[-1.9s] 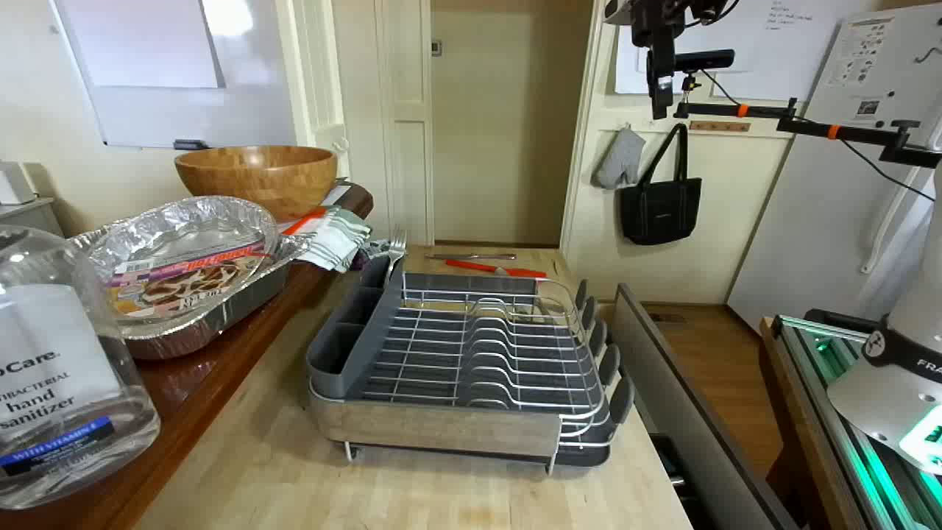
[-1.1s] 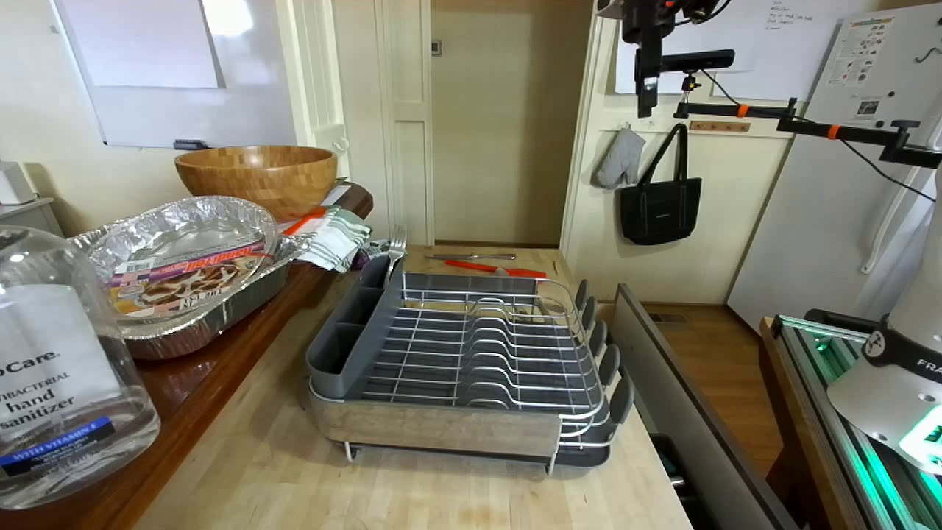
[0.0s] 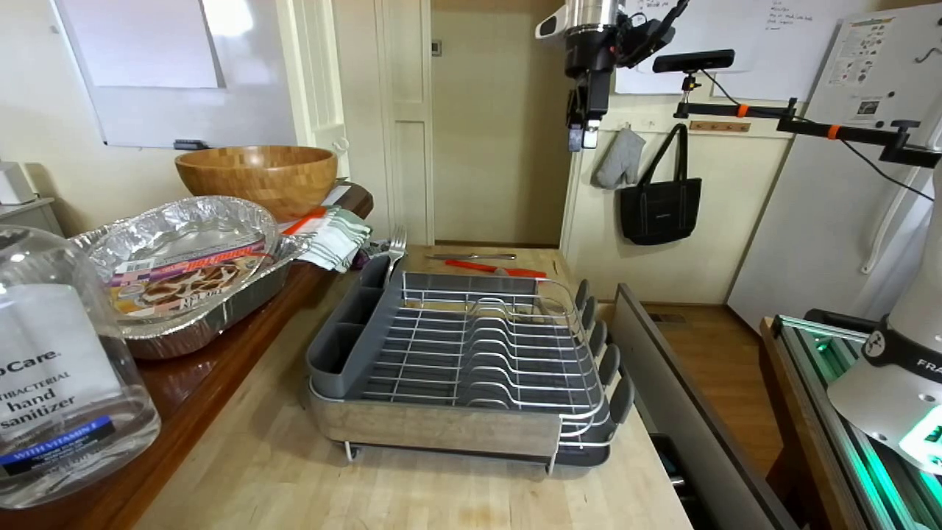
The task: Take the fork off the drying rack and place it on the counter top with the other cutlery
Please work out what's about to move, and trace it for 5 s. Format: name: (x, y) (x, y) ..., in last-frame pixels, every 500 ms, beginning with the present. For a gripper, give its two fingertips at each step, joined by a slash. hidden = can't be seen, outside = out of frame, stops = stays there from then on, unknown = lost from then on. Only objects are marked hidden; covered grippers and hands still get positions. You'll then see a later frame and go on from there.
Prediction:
gripper: (575, 152)/(589, 149) (526, 156)/(530, 159) (488, 184)/(490, 189) (480, 192)/(483, 198) (466, 191)/(459, 195) (442, 212)/(430, 215) (416, 229)/(402, 233) (391, 240)/(379, 243) (380, 246)/(377, 246) (391, 230)/(383, 234) (395, 245)/(385, 250)

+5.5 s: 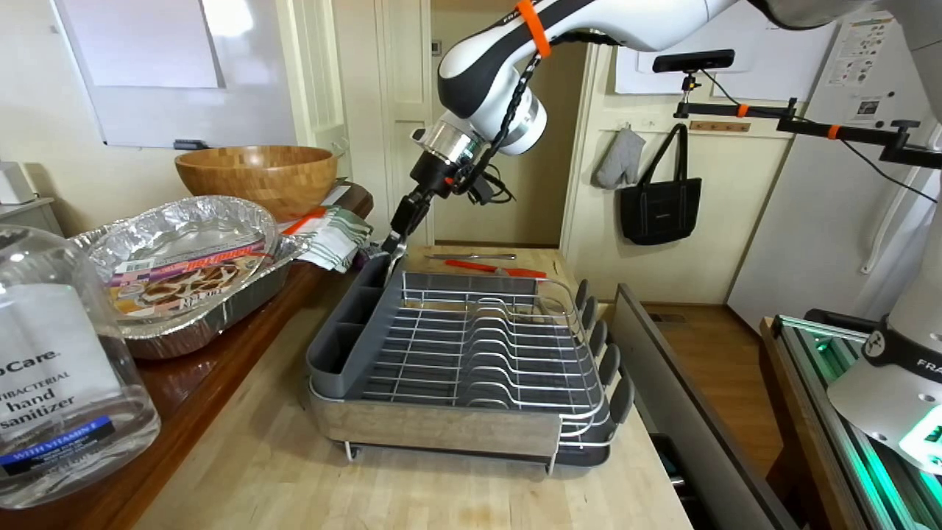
silver fork: (389, 277) (391, 267) (393, 253) (393, 217) (407, 186) (441, 175) (476, 183) (500, 202) (515, 233) (524, 253) (525, 265)
gripper: (391, 251)/(387, 252) (396, 240)/(395, 240) (397, 225)/(396, 224) (399, 187)/(398, 186) (415, 150)/(414, 149) (449, 143)/(448, 142) (483, 154)/(482, 152) (505, 173)/(504, 172) (517, 207)/(515, 206) (524, 231)/(523, 231) (525, 245)/(523, 245)

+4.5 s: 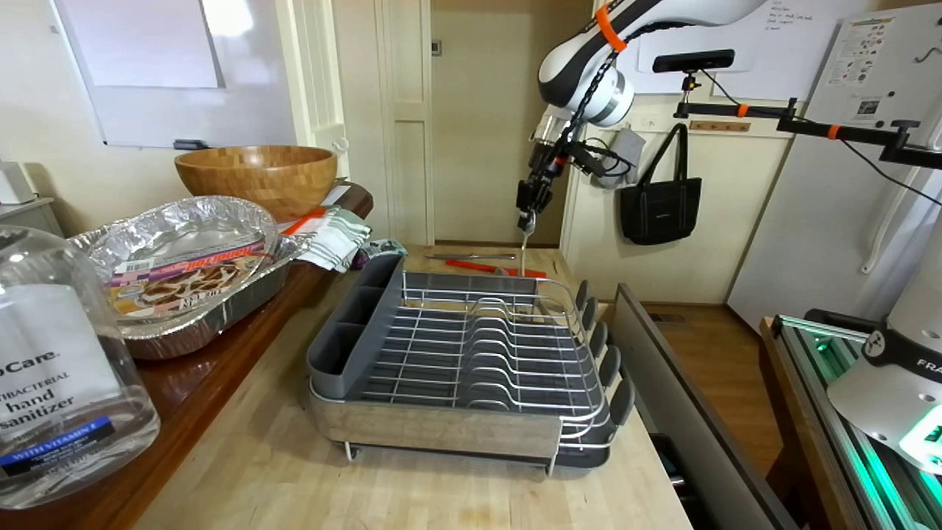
silver fork: (524, 252) (525, 264) (521, 270) (516, 276) (514, 280) (513, 283) (512, 285) (510, 290) (509, 298) (506, 305) (503, 308)
gripper: (524, 230)/(522, 230) (525, 245)/(523, 245) (529, 251)/(527, 251) (527, 255)/(525, 255) (527, 258)/(525, 258) (528, 262)/(526, 262) (530, 265)/(528, 265) (532, 267)/(529, 267) (541, 286)/(536, 286) (542, 287)/(530, 288) (534, 277)/(513, 280)

